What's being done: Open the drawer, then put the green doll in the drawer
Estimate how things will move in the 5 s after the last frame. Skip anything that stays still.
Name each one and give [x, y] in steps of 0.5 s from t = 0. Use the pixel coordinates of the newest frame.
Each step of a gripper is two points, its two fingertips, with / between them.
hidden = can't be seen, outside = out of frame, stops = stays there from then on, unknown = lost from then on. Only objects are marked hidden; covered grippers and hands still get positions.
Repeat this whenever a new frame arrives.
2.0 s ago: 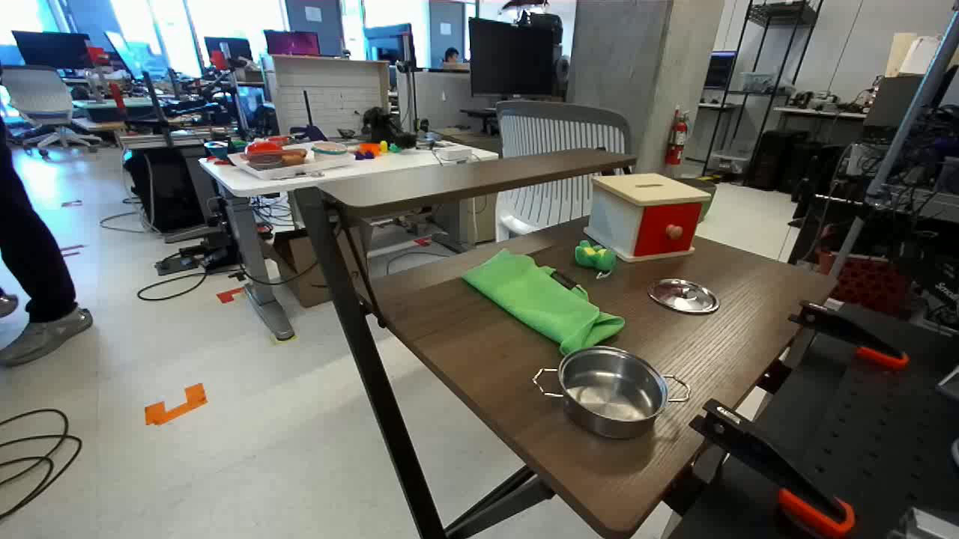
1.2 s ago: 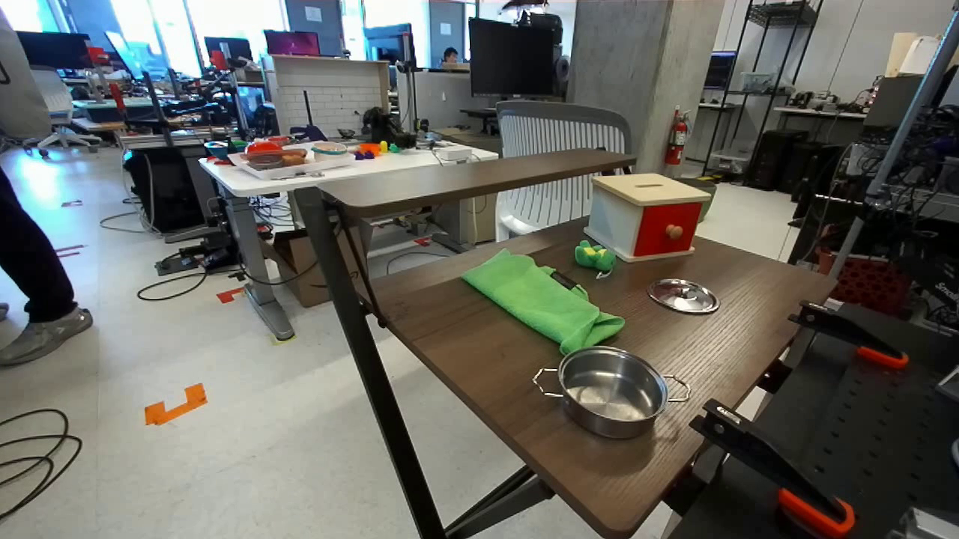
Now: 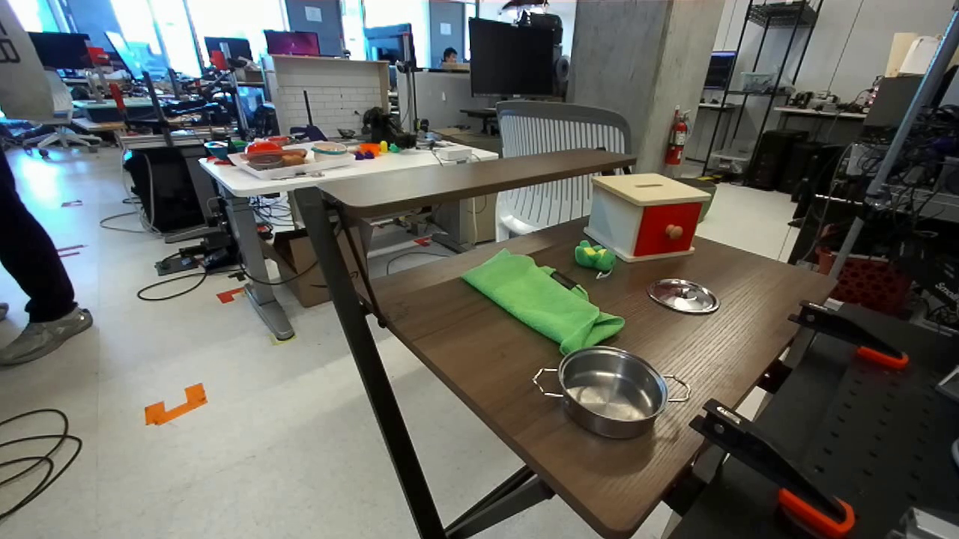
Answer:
gripper: outside outside outside [880, 108]/[855, 97] [791, 163]/[751, 156] [734, 195]/[689, 185] [729, 218]/[685, 213] [712, 235]/[669, 233] [689, 240]/[661, 240] [676, 238]/[664, 239] [683, 242]/[671, 243]

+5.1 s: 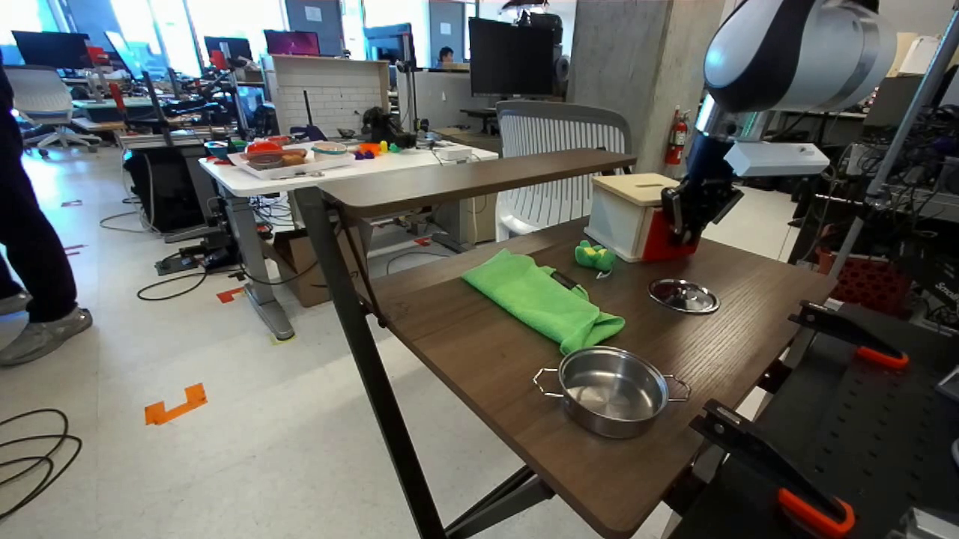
gripper: [688, 244]/[676, 246] [700, 251]/[688, 253] [705, 255]/[693, 257] [710, 262]/[697, 263] [758, 297]/[720, 301] [786, 285]/[742, 290] [766, 224]/[723, 222] [708, 170]/[666, 163] [657, 166]/[615, 164] [633, 201]/[592, 208] [615, 224]/[575, 234]

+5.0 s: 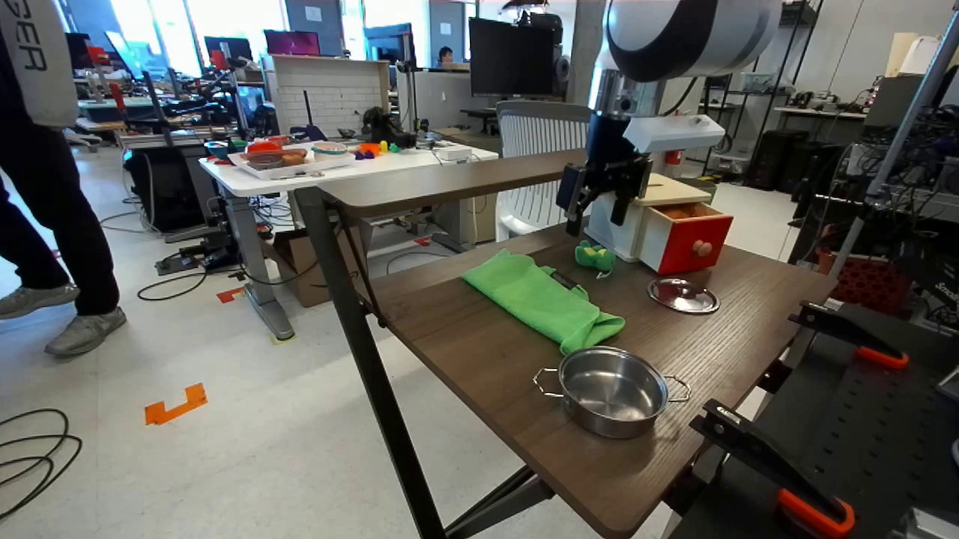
green plush doll: [595, 258] [594, 258] [594, 258] [594, 256] [604, 253] [636, 237] [665, 216] [675, 208] [685, 200] stops
gripper: [615, 224]/[575, 234] [607, 239]/[567, 252] [592, 250]/[570, 258] [581, 250]/[579, 250] [586, 244]/[584, 245] [625, 229]/[624, 229] [665, 182]/[664, 182] [673, 158]/[672, 158] [679, 169]/[678, 168] [684, 187]/[682, 186] [678, 197]/[676, 196]

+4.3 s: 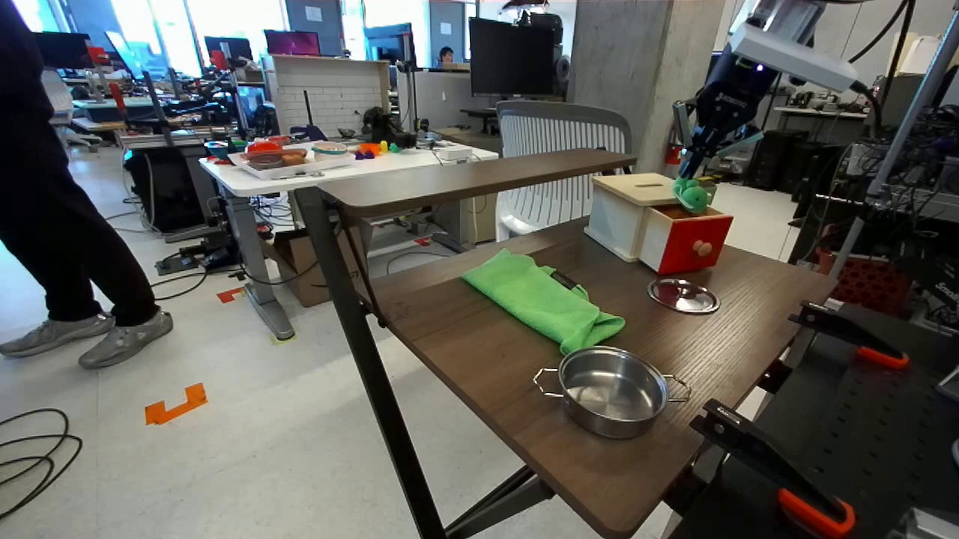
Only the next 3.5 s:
green plush doll: [691, 196] [691, 200] [692, 204] [704, 205] [726, 256] [733, 285] stops
gripper: [686, 178]/[684, 178] [678, 196]/[677, 196] [679, 198]/[677, 197] [703, 212]/[682, 209] [732, 213]/[679, 209] [737, 201]/[679, 196] [760, 183]/[704, 179] [760, 184]/[704, 180]

